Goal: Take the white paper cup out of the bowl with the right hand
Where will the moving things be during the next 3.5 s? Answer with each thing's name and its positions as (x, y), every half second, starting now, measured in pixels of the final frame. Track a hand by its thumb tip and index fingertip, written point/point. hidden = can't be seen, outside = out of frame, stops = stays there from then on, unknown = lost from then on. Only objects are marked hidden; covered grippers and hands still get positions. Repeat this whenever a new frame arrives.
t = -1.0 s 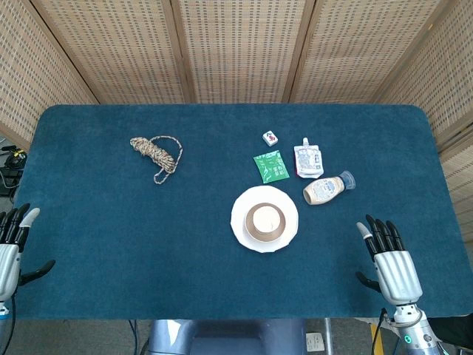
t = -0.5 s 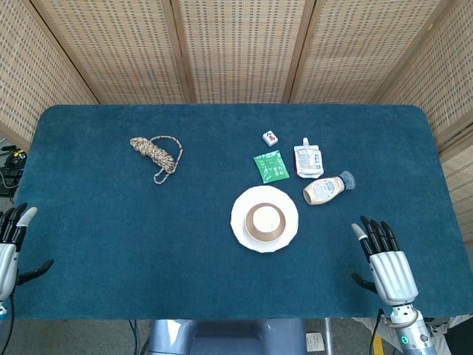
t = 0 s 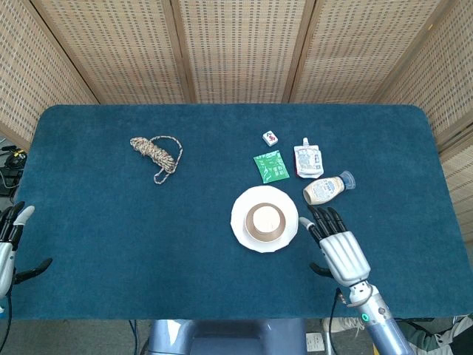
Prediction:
white paper cup: (266, 220) (266, 220) (266, 220) (265, 220) (261, 217) (302, 197) (334, 209) (339, 217)
left robot hand: (51, 259)/(33, 207) (53, 260)/(36, 207) (56, 260)/(40, 208) stops
right robot hand: (310, 264)/(300, 218) (278, 250)/(266, 209) (276, 239)/(263, 200) (276, 235)/(266, 201) (271, 229)/(264, 197) (312, 212)/(309, 176) (342, 224)/(342, 190) (345, 232)/(345, 193)

